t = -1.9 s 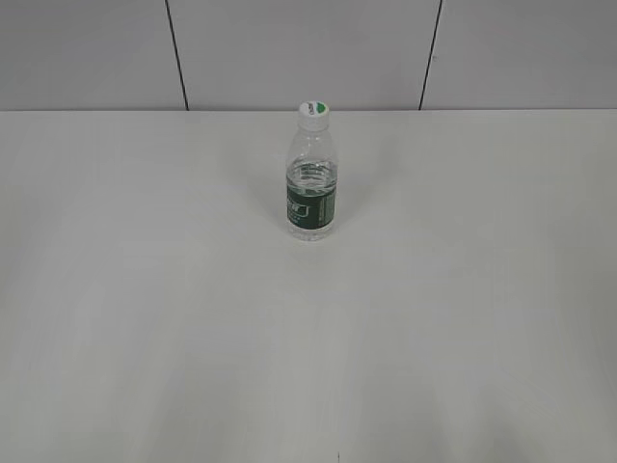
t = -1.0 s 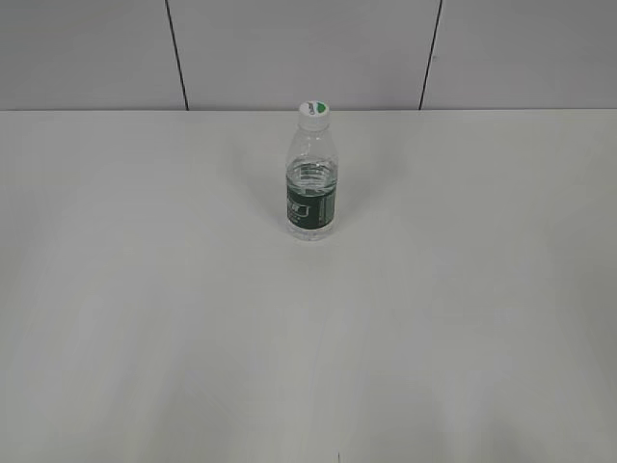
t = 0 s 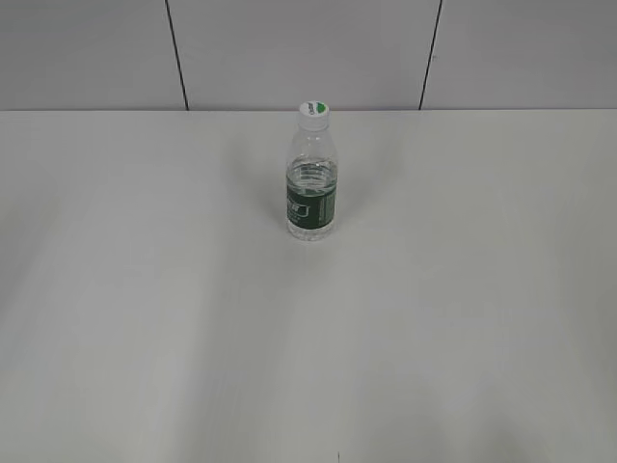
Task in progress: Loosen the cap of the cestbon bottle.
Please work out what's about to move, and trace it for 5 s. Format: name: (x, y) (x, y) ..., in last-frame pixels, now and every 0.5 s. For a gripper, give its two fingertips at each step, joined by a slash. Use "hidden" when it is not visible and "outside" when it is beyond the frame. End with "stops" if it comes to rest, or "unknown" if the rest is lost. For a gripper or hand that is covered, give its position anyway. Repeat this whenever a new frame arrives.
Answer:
robot's left gripper: outside outside (19, 85)/(43, 88) (133, 128)/(149, 134) (205, 108)/(214, 118) (224, 138)/(228, 150) (234, 140)/(238, 156) (255, 152)/(264, 184) (294, 189)/(303, 220) (324, 195)/(332, 225) (341, 189)/(351, 217)

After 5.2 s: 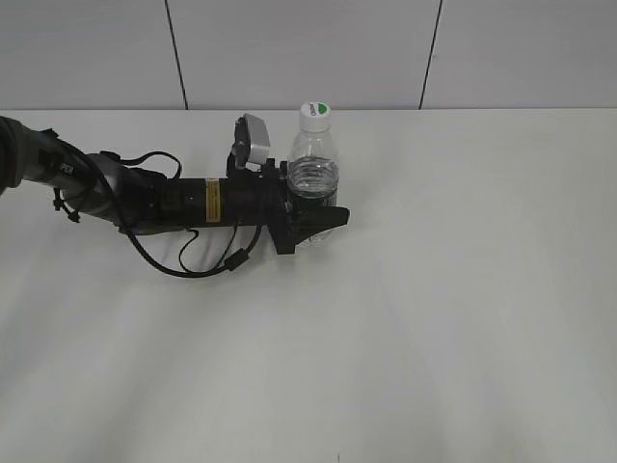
clear water bottle with green label: (313, 177) (315, 179) (316, 181) (319, 184) (325, 187) (330, 189) (332, 190) (338, 194) (345, 201) stops
robot's left gripper: (341, 191)/(350, 212) (343, 193)/(350, 214) (344, 196)/(351, 217) (347, 199)/(352, 221) (356, 204)/(360, 227) (360, 207)/(364, 230) (360, 206)/(365, 229) (362, 207)/(367, 230) (376, 221)/(379, 246) stops
robot's right gripper: outside outside outside outside outside outside (518, 82)/(564, 91) (411, 81)/(454, 90) (349, 88)/(393, 95) (344, 126)/(387, 131) (340, 130)/(376, 135)

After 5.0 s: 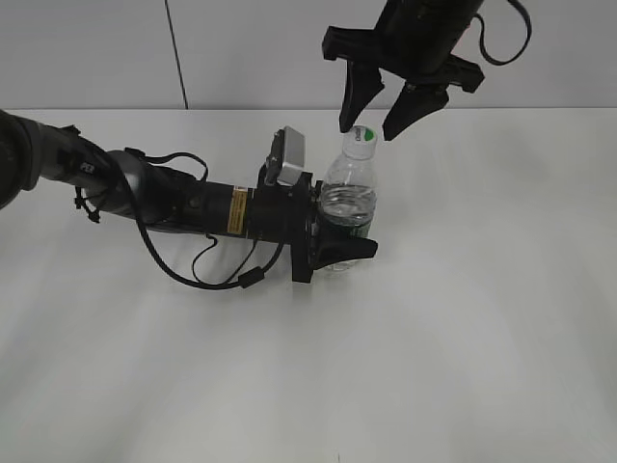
robot's right gripper: (340, 130)/(376, 135) (329, 134)/(365, 138) (335, 129)/(371, 133) (337, 128)/(374, 131) (337, 133)/(373, 136) (336, 135)/(372, 138) (336, 135)/(372, 138) (335, 139)/(371, 142) (337, 142)/(364, 145) (337, 145)/(361, 142) (341, 150)/(355, 138)

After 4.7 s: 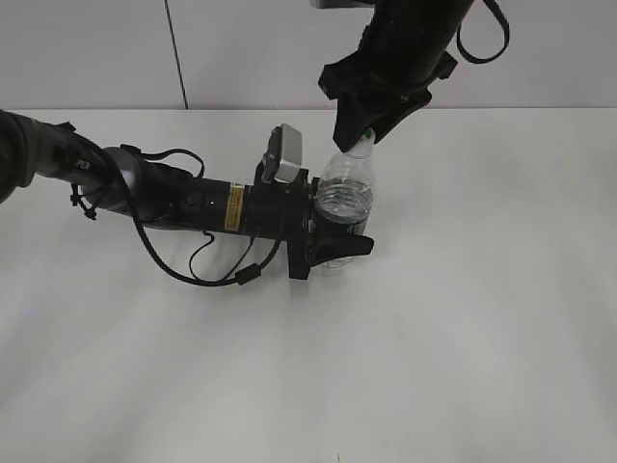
robot's right gripper: (339, 147)/(359, 140) (343, 152)/(352, 136) (348, 154)/(345, 134) (351, 155)/(343, 134) (349, 155)/(341, 133) (349, 157)/(340, 131) (344, 155)/(337, 126) (338, 105)/(349, 80) (356, 87)/(391, 82) (338, 85)/(377, 90) (342, 123)/(382, 129)

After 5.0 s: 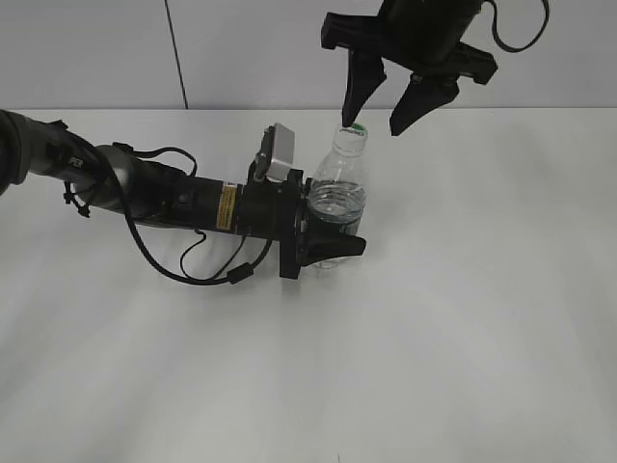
robot's right gripper: (342, 123)/(382, 129) (333, 117)/(373, 125) (325, 127)/(363, 135) (327, 139)/(363, 146) (331, 143)/(359, 148) (337, 150)/(358, 143) (342, 154)/(353, 139) (347, 156)/(349, 136) (350, 156)/(347, 135) stops

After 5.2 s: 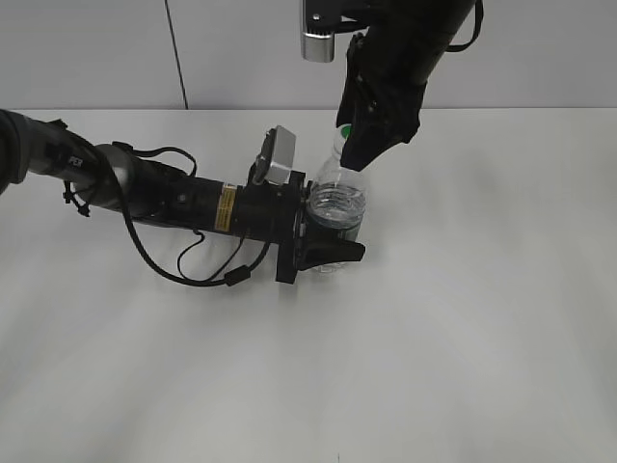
robot's right gripper: (345, 164)/(337, 132) (339, 140)/(337, 107) (318, 99)/(344, 81) (334, 89)/(377, 91) (327, 87)/(371, 95) (334, 126)/(378, 133) (324, 128)/(368, 137) (321, 136)/(365, 145) (327, 137)/(361, 144) (332, 139)/(359, 143) (335, 144)/(355, 137)

